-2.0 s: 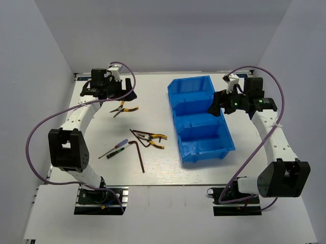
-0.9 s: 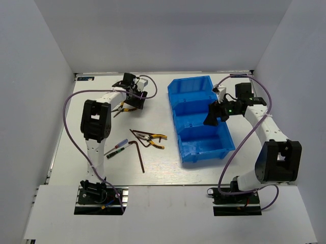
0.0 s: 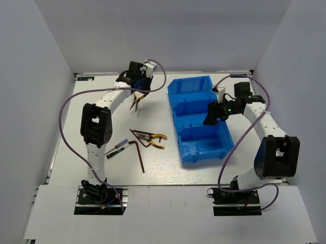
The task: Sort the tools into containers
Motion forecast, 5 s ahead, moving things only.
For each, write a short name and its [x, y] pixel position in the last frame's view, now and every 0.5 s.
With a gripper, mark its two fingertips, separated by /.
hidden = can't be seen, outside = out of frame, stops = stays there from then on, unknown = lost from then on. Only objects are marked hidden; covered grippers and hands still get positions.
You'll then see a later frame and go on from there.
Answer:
yellow-handled needle-nose pliers: [138, 100] [172, 88] hidden [195, 89] hidden hidden hidden hidden hidden hidden hidden
yellow-handled combination pliers: [152, 140] [152, 140] [152, 140] [152, 140] [152, 140] [152, 140] [152, 140] [152, 140] [152, 140] [151, 134] [162, 89]
robot's left gripper: [150, 91]/[150, 91] [183, 73]/[183, 73] [189, 65]/[189, 65] [185, 70]/[197, 74] [131, 94]/[146, 94] [115, 127]/[130, 124] [114, 133]/[130, 130] [114, 135]/[129, 131] [117, 135]/[132, 132] [126, 137]/[133, 135] [133, 148]/[142, 146]
robot's right gripper: [204, 123]/[211, 117] [204, 125]/[212, 120] [205, 127]/[212, 121] [205, 127]/[211, 121] [174, 127]/[176, 121] [158, 131]/[159, 126] [164, 133]/[166, 127] [162, 136]/[165, 129] [164, 140]/[166, 133] [163, 130]/[163, 128] [180, 84]/[181, 83]

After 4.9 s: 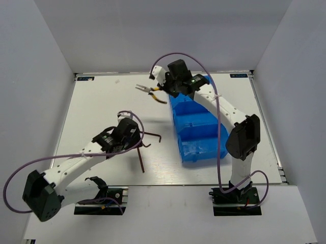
yellow-handled combination pliers: [152, 93] [194, 75] [191, 88] [192, 94] stops
large brown hex key: [139, 155] [139, 155] [139, 155] [139, 155] [144, 148] [173, 118] [193, 118] hidden hidden hidden hidden
robot's left gripper: [132, 143]/[141, 142] [136, 151]/[145, 149] [134, 153]/[144, 151] [133, 159]/[142, 157] [142, 152]/[142, 152] [175, 115]/[175, 115] [190, 103]/[196, 111] [152, 98]/[156, 98] [122, 141]/[135, 135] [120, 143]/[133, 137] [130, 144]/[140, 140]
robot's right gripper: [168, 92]/[169, 90] [208, 73]/[209, 71] [201, 83]/[202, 82] [202, 85]/[210, 73] [200, 102]/[208, 93] [202, 111]/[202, 111] [207, 118]/[213, 110] [187, 121]/[188, 119] [149, 133]/[152, 126] [149, 136]/[152, 129] [152, 133]/[152, 133]

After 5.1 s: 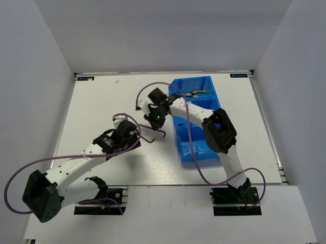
medium brown hex key: [153, 130] [185, 102] [197, 114] [195, 115] stops
small brown hex key: [142, 137] [142, 137] [142, 137] [144, 137] [163, 118] [189, 116] [199, 119] stops
robot's left gripper: [133, 144]/[139, 142] [142, 140]/[151, 135] [142, 142]/[151, 137] [144, 139]/[144, 139] [165, 115]/[165, 115] [193, 101]/[193, 102] [172, 109]/[174, 110] [118, 136]/[127, 134] [120, 139]/[128, 138] [123, 141]/[129, 141] [119, 138]/[129, 138]
robot's right gripper: [154, 128]/[154, 128] [186, 101]/[186, 101] [198, 113]/[199, 103] [204, 116]/[206, 106] [210, 114]/[210, 114] [214, 119]/[216, 115] [211, 117]/[213, 111] [176, 120]/[176, 117] [177, 126]/[177, 123] stops

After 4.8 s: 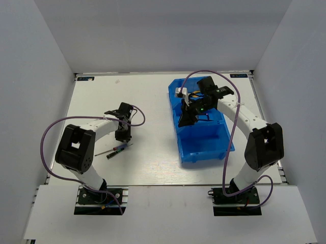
blue-handled screwdriver: [113, 149] [113, 149] [113, 149] [113, 149] [113, 149] [114, 147] [122, 137] [170, 120] [203, 134] [201, 144] hidden
robot's left gripper: [123, 141]/[127, 141] [120, 136]/[122, 135] [119, 153]/[124, 148] [116, 151]/[122, 143] [115, 151]/[120, 144] [114, 150]/[118, 144] [119, 142]/[120, 140] [182, 104]/[183, 105] [201, 135]/[202, 138] [181, 122]/[189, 128] [104, 127]/[116, 119]
robot's right gripper: [178, 126]/[179, 123] [179, 127]/[180, 124] [179, 129]/[180, 126] [181, 131]/[182, 128] [182, 132]/[182, 129] [183, 133]/[184, 130] [185, 133]/[185, 130] [213, 108]/[213, 108] [232, 103]/[236, 102] [205, 103]/[205, 102] [144, 141]/[145, 134]

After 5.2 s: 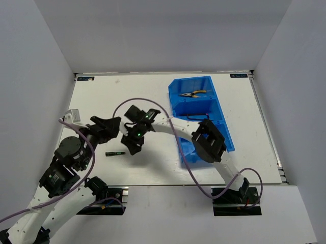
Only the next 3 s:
black and green screwdriver: [119, 154] [119, 154] [119, 154] [125, 144] [172, 127] [199, 141] [204, 144]
robot's left gripper: [106, 121]/[119, 116] [102, 117]/[116, 116] [106, 120]/[120, 119] [113, 112]/[127, 114] [123, 102]/[137, 106] [137, 114]/[152, 116] [138, 125]/[154, 126]
robot's right gripper: [131, 154]/[133, 147] [119, 158]/[120, 149] [119, 154]/[119, 153] [126, 144]/[126, 143] [180, 133]/[180, 132] [200, 147]/[203, 134] [194, 134]/[204, 122]

